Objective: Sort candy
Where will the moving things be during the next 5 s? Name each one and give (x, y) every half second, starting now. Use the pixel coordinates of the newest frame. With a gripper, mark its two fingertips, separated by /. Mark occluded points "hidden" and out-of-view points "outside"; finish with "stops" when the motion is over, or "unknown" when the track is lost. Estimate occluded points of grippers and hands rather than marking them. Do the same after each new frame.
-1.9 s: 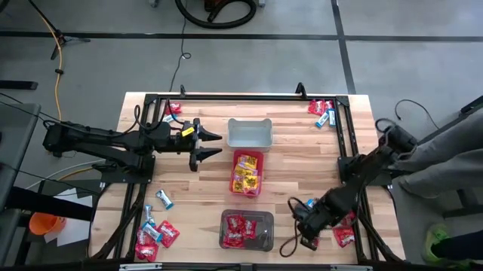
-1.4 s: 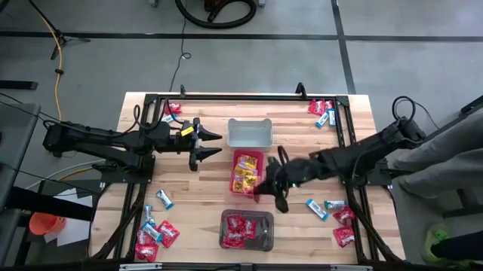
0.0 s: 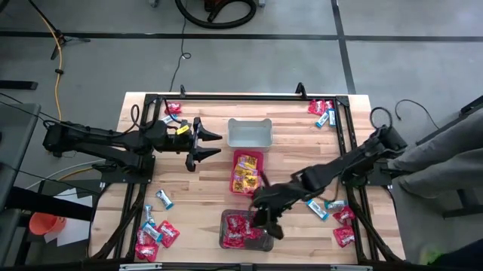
red candy packet: (251, 228) (253, 225) (256, 221) stops
red candy packet: (168, 233) (168, 233) (168, 233) (168, 233) (168, 233) (168, 233) hidden hidden hidden hidden (226, 186)
robot's left gripper: (222, 138)/(221, 149) (223, 139)/(221, 149) (222, 138)/(222, 148) (222, 148)/(219, 159) (211, 172)/(209, 183) (189, 195)/(187, 207) (172, 221)/(167, 232) (172, 225)/(168, 236) (175, 230)/(175, 231) (197, 184)/(197, 184) (230, 185)/(230, 185)
robot's right gripper: (252, 225)/(252, 225) (249, 231)/(249, 223) (259, 235)/(257, 224) (263, 173)/(268, 162) (269, 153)/(276, 143) (281, 151)/(287, 140) (283, 169)/(287, 161) (283, 169)/(287, 160) (283, 168)/(287, 159) (280, 166)/(283, 158) (277, 164)/(279, 155)

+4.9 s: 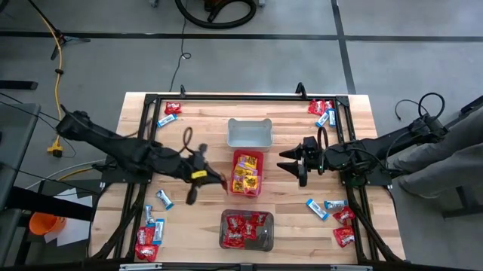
red candy packet: (225, 184) (232, 196) (235, 211) (235, 221) stops
red candy packet: (316, 107) (316, 107) (316, 107) (316, 107) (316, 107) (316, 107) (316, 107) (316, 106) (315, 104) (314, 102) (305, 109)
robot's left gripper: (225, 180)/(225, 180) (233, 194)/(233, 194) (236, 216)/(234, 220) (237, 194)/(233, 204) (222, 133)/(221, 144) (230, 140)/(229, 150) (228, 132)/(228, 141) (224, 110)/(226, 118) (224, 109)/(225, 116) stops
robot's right gripper: (277, 164)/(279, 155) (277, 164)/(279, 155) (277, 165)/(279, 156) (278, 169)/(279, 160) (280, 152)/(281, 140) (281, 150)/(284, 140) (305, 110)/(315, 109) (308, 103)/(318, 105) (309, 104)/(317, 105) (316, 111)/(316, 111) (298, 93)/(298, 93)

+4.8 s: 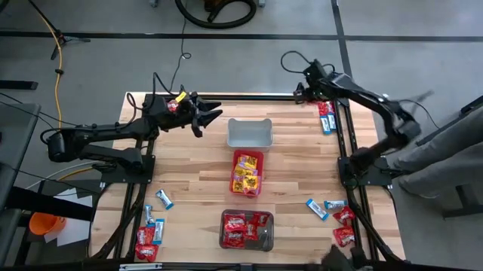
red candy packet: (313, 100) (293, 123) (275, 141) (271, 144) (262, 206) (253, 232) (250, 240) stops
robot's left gripper: (222, 104)/(223, 111) (226, 121)/(226, 128) (227, 135)/(227, 145) (227, 135)/(227, 145) (227, 134)/(227, 143) (227, 135)/(227, 144) (227, 137)/(227, 147) (227, 137)/(227, 146) (227, 136)/(227, 145) stops
robot's right gripper: (308, 96)/(308, 96) (286, 119)/(286, 119) (275, 145)/(275, 145) (271, 146)/(271, 146) (264, 205)/(264, 205) (254, 235)/(254, 234) (267, 229)/(264, 216) (328, 221)/(330, 208) (344, 219)/(344, 206) (346, 218)/(345, 207) (336, 217)/(336, 217)

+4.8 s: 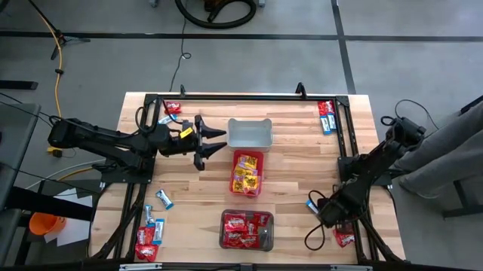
red candy packet: hidden hidden (256, 171) (255, 179) (255, 209) (257, 227) stops
robot's left gripper: (227, 133)/(227, 143) (227, 132)/(227, 142) (227, 134)/(227, 143) (227, 134)/(227, 144) (227, 135)/(228, 144) (227, 135)/(228, 145) (227, 136)/(228, 146) (227, 132)/(228, 141) (225, 122)/(228, 130) (199, 95)/(206, 97) (177, 103)/(184, 105)
robot's right gripper: (342, 216)/(342, 215) (307, 209)/(307, 209) (263, 173)/(263, 173) (260, 171)/(260, 171) (254, 218)/(254, 218) (257, 227)/(255, 220) (266, 185)/(265, 173) (276, 147)/(278, 138) (275, 142)/(276, 134) (278, 120)/(280, 114) (279, 116)/(282, 111)

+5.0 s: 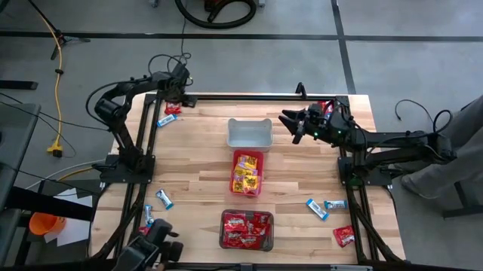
red candy packet: (173, 108) (171, 109) (169, 110) (170, 109) (171, 108) (171, 109) (172, 111) (179, 124) (190, 148) (195, 161) (195, 160)
robot's left gripper: (177, 103)/(184, 105) (170, 105)/(178, 107) (169, 105)/(171, 106) (178, 96)/(178, 96) (172, 102)/(174, 102) (174, 106)/(174, 106) (168, 110)/(168, 110) (183, 120)/(183, 120) (194, 153)/(194, 153) (194, 153)/(194, 153) (190, 152)/(189, 161)
robot's right gripper: (279, 116)/(282, 111) (277, 123)/(280, 118) (276, 125)/(279, 120) (276, 125)/(279, 120) (276, 125)/(279, 119) (276, 129)/(278, 123) stops

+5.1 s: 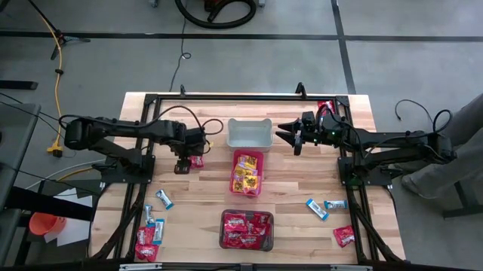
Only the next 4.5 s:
red candy packet: (195, 160) (195, 160) (207, 149) (219, 137) (234, 135) (236, 149) (237, 182) (242, 220) (243, 228) (241, 227)
robot's left gripper: (191, 153)/(189, 164) (196, 154)/(195, 165) (196, 155)/(196, 164) (214, 145)/(214, 145) (231, 130)/(231, 130) (236, 152)/(236, 152) (235, 173)/(235, 173) (245, 222)/(245, 223) (244, 223)/(242, 230) (242, 217)/(239, 227)
robot's right gripper: (276, 132)/(278, 126) (276, 129)/(279, 123) (276, 130)/(279, 124) (275, 137)/(275, 131) (279, 145)/(277, 137) (279, 150)/(276, 142) (279, 150)/(276, 142) (277, 154)/(275, 146) (284, 164)/(279, 157) (286, 164)/(281, 158)

